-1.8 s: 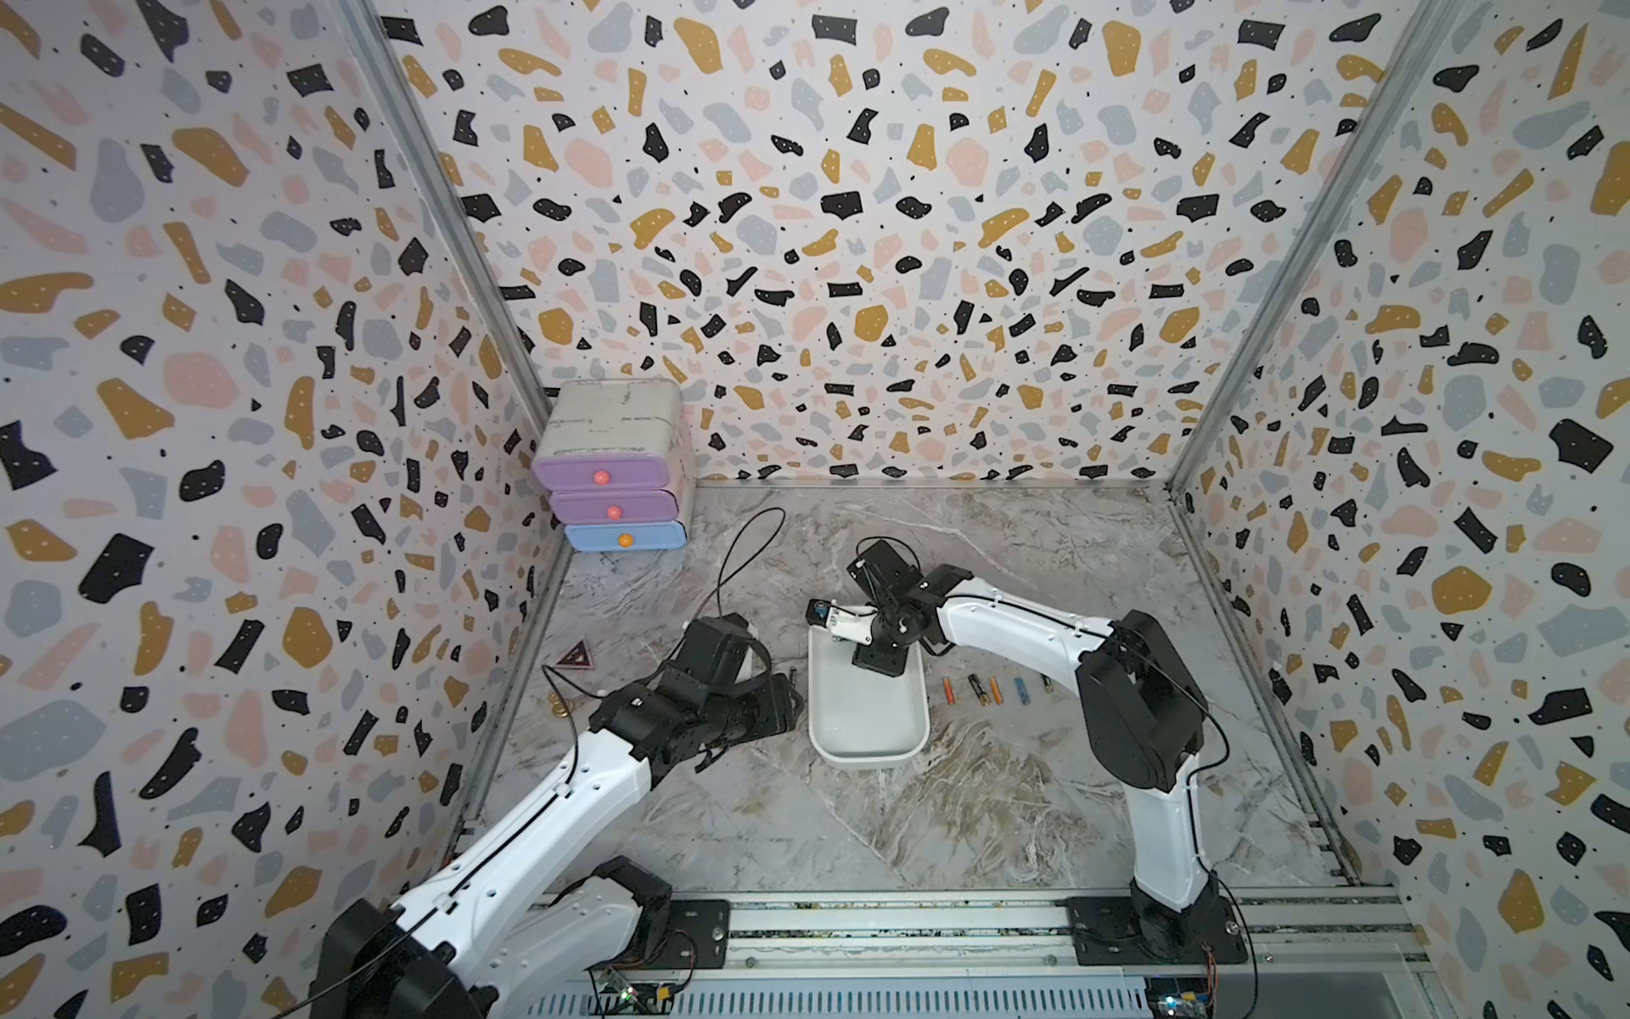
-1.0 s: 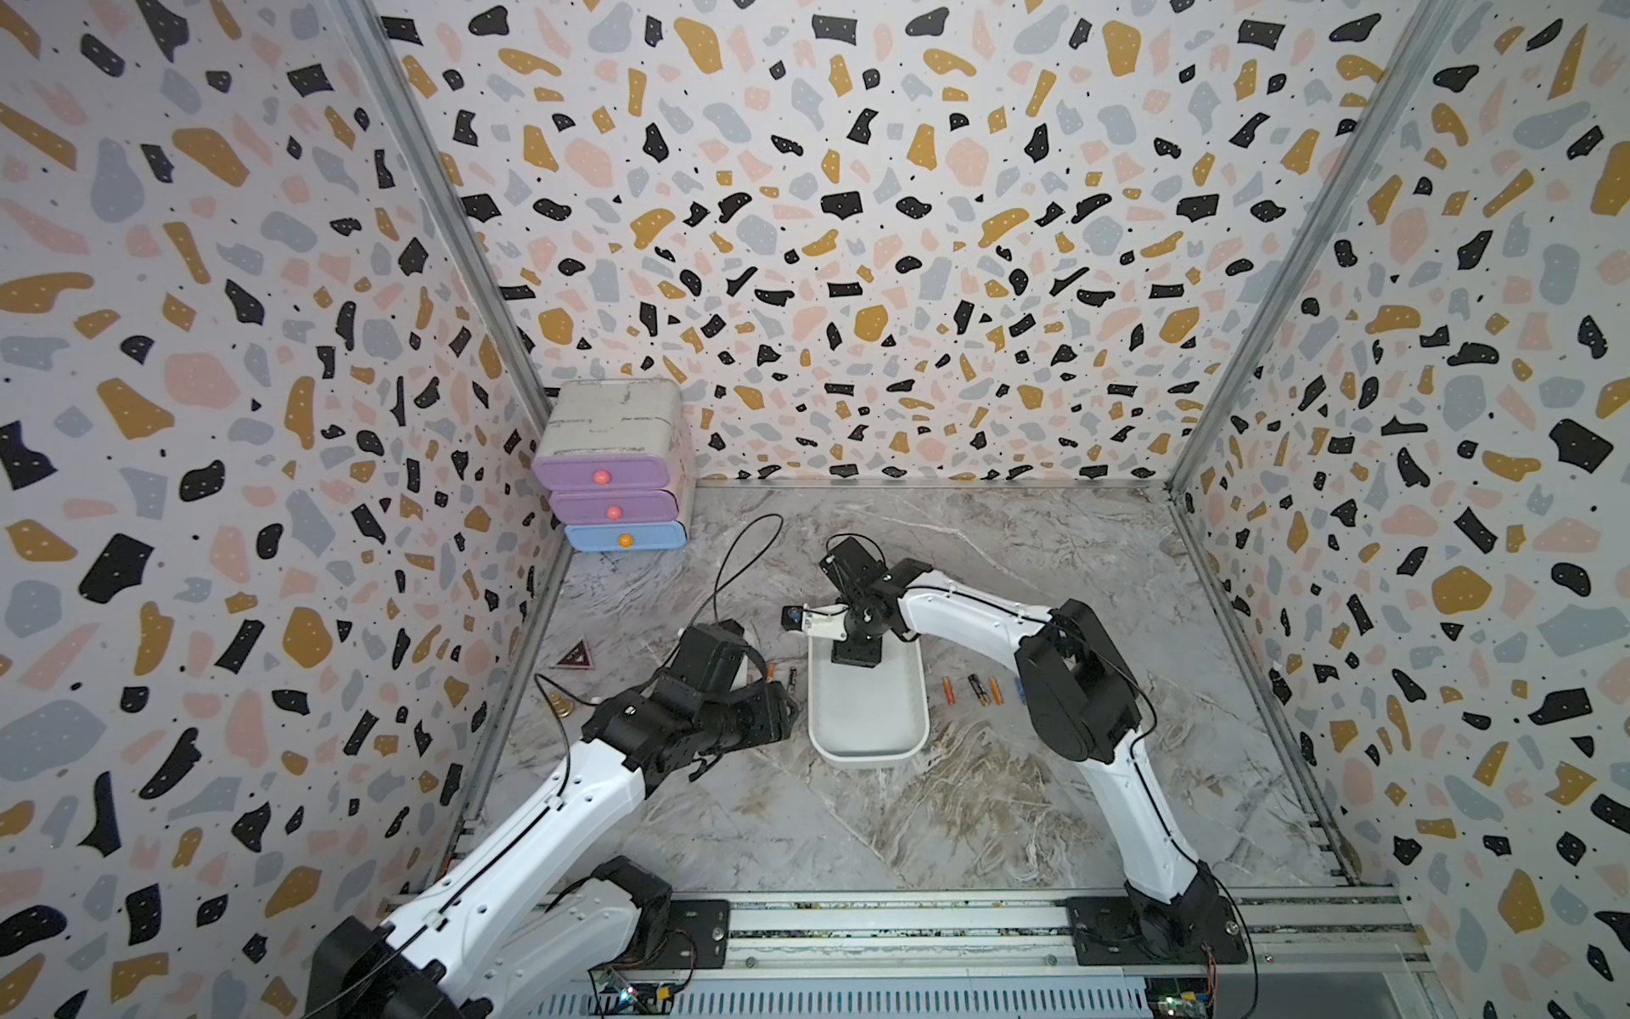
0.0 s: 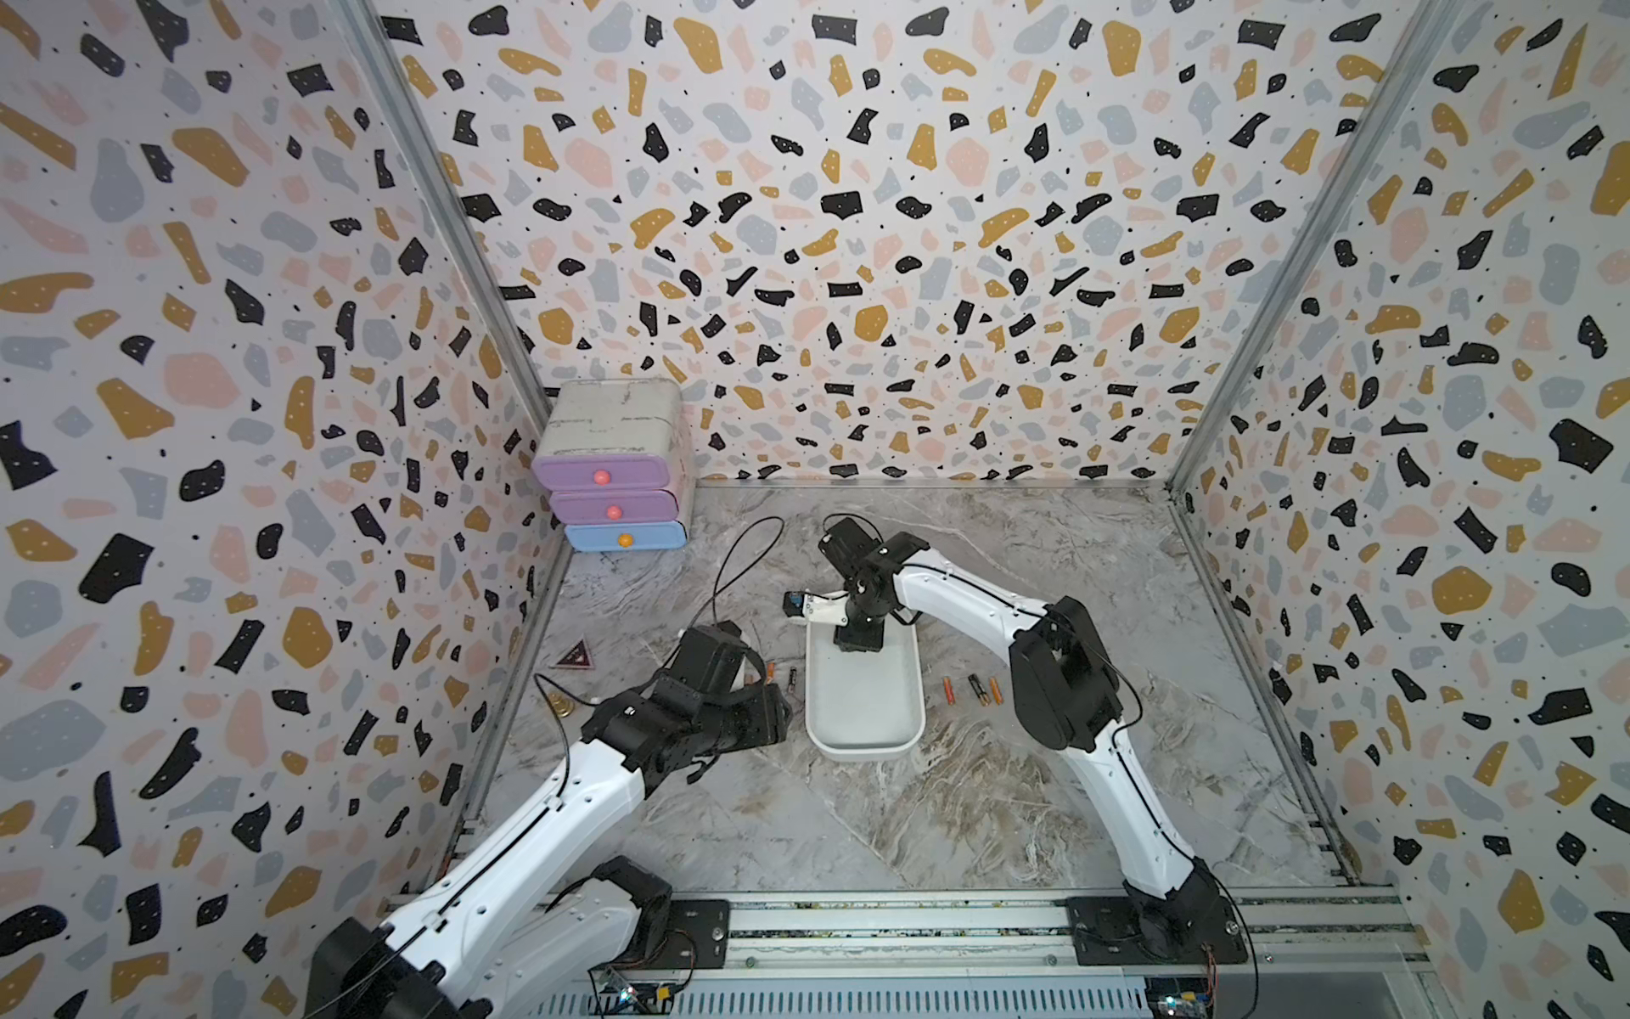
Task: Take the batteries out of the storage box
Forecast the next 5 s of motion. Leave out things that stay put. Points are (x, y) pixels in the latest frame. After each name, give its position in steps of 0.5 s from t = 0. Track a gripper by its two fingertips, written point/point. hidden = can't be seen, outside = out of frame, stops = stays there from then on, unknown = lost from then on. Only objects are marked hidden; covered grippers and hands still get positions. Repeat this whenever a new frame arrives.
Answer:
robot's left gripper: (751, 722)/(792, 714) (752, 724)/(793, 716) (753, 727)/(793, 718) (753, 728)/(793, 719) (752, 726)/(793, 719) (749, 729)/(791, 722) (739, 720)/(782, 712) (730, 712)/(773, 701) (739, 719)/(780, 709) (738, 717)/(779, 707) (775, 681)/(800, 676)
robot's right gripper: (845, 650)/(847, 629) (860, 657)/(862, 624) (853, 662)/(854, 639) (844, 652)/(844, 642) (849, 660)/(848, 647) (845, 669)/(845, 651) (843, 666)/(843, 644) (841, 644)/(841, 615) (842, 645)/(842, 635) (846, 649)/(846, 636) (862, 620)/(867, 602)

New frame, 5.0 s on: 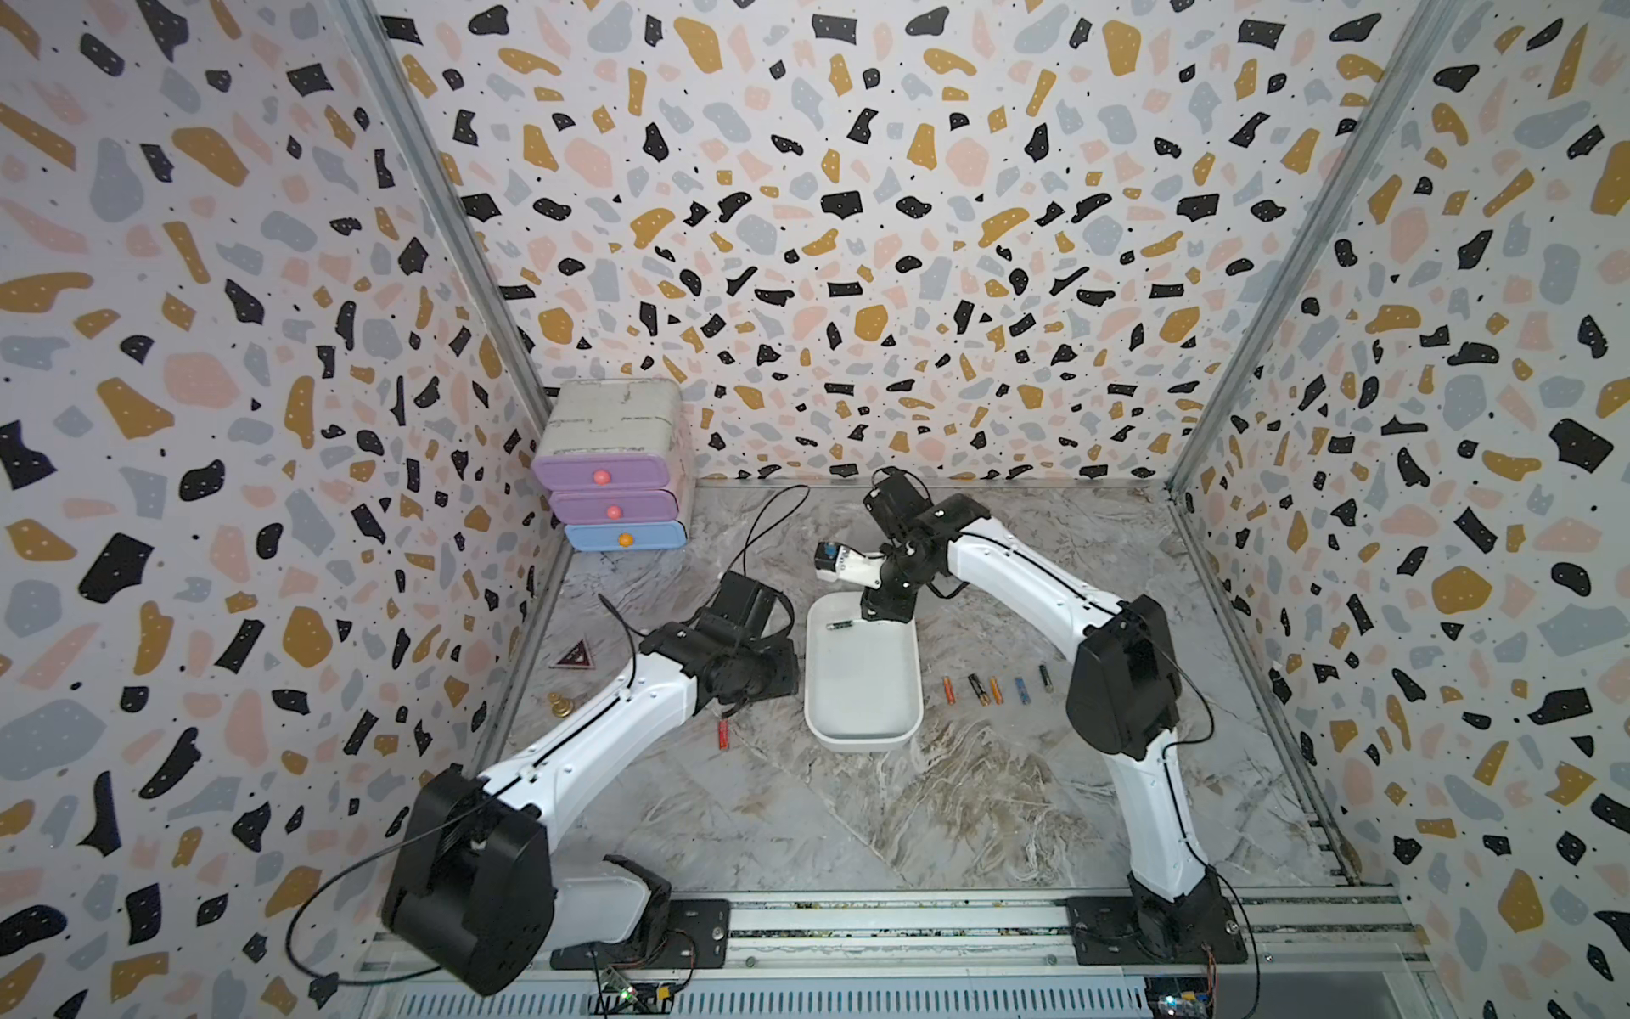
white storage box: (863, 673) (858, 666) (861, 660) (863, 678) (865, 696) stops
small dark battery: (843, 624) (838, 621) (843, 609) hidden hidden hidden hidden hidden hidden (825, 729) hidden
robot's left gripper: (775, 681)/(800, 676) (798, 673)/(813, 671) (812, 657)/(815, 657) (808, 672)/(811, 672) (816, 694)/(819, 693) (821, 700)/(824, 700) (812, 712)/(816, 711) (814, 720)/(817, 719) (812, 720)/(816, 719) (814, 721)/(817, 720) (800, 725)/(804, 724)
robot's right gripper: (862, 620)/(867, 602) (905, 625)/(924, 599) (906, 678)/(925, 656) (877, 701)/(897, 669) (880, 719)/(888, 692) (892, 728)/(903, 696) (899, 706)/(923, 679) (901, 725)/(925, 703) (898, 718)/(921, 691) (900, 710)/(927, 680) (901, 693)/(936, 665)

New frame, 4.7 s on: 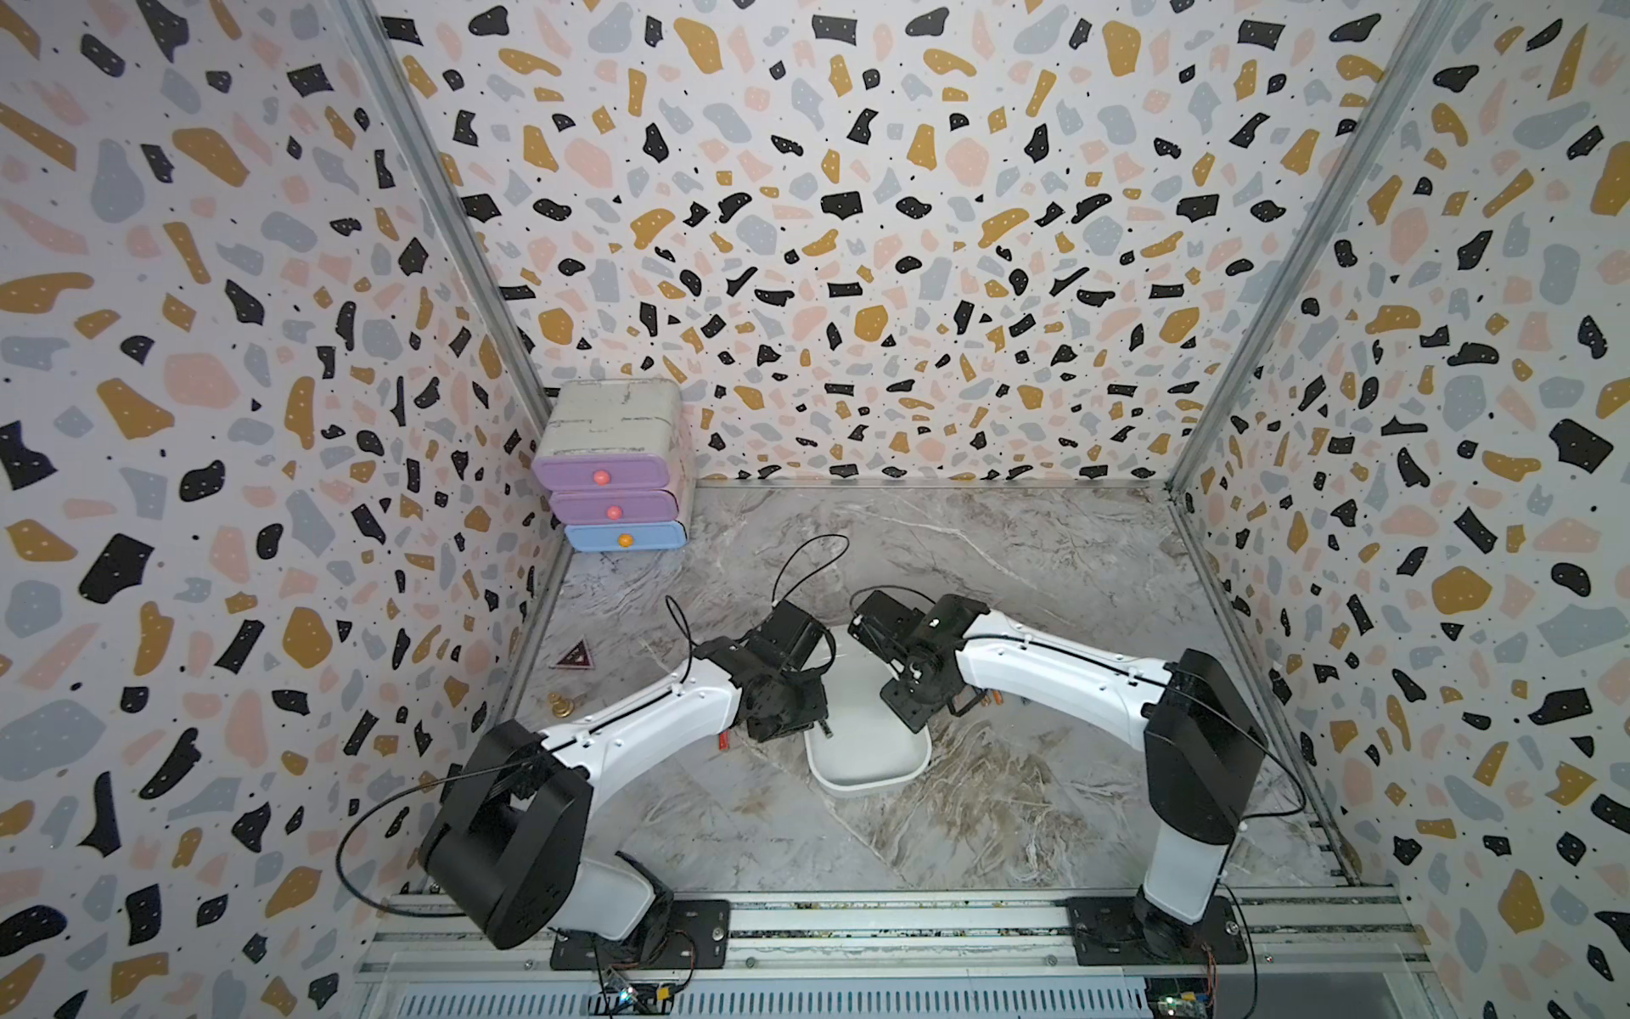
small dark battery: (825, 729) hidden hidden hidden hidden hidden hidden hidden hidden hidden (986, 731)
robot's left gripper: (807, 719)/(810, 718) (801, 724)/(805, 723) (800, 723)/(818, 718) (776, 706)/(810, 695) (715, 732)/(750, 712) (722, 736)/(757, 717) (718, 736)/(756, 717) (710, 728)/(750, 711) (699, 729)/(741, 713) (618, 695)/(690, 675) (583, 652)/(656, 629)
robot's right gripper: (908, 711)/(938, 682) (871, 708)/(903, 681) (840, 725)/(871, 703) (845, 730)/(875, 709) (833, 732)/(862, 711) (842, 718)/(860, 704) (854, 712)/(859, 708) (877, 670)/(882, 667) (1005, 741)/(1010, 738) (983, 743)/(1004, 734) (1008, 651)/(1074, 630)

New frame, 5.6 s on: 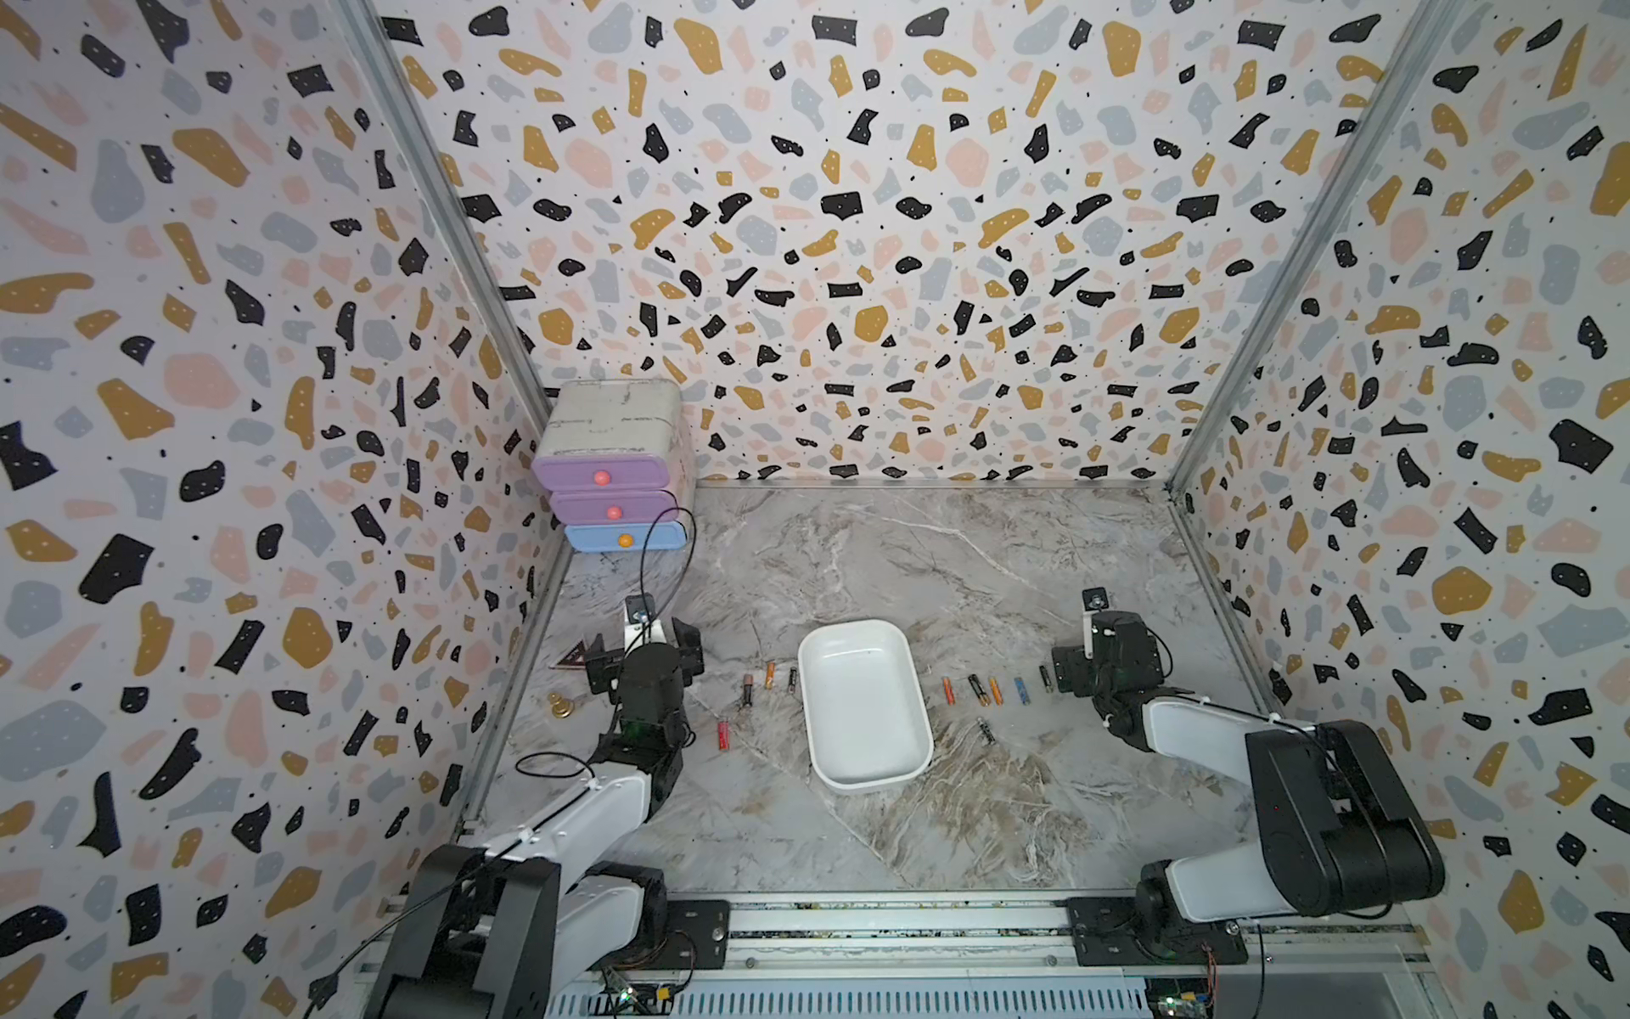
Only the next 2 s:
robot's left gripper: (603, 638)/(673, 623) (617, 675)/(683, 661) (623, 626)/(689, 613) (625, 638)/(690, 626) (622, 649)/(687, 636)

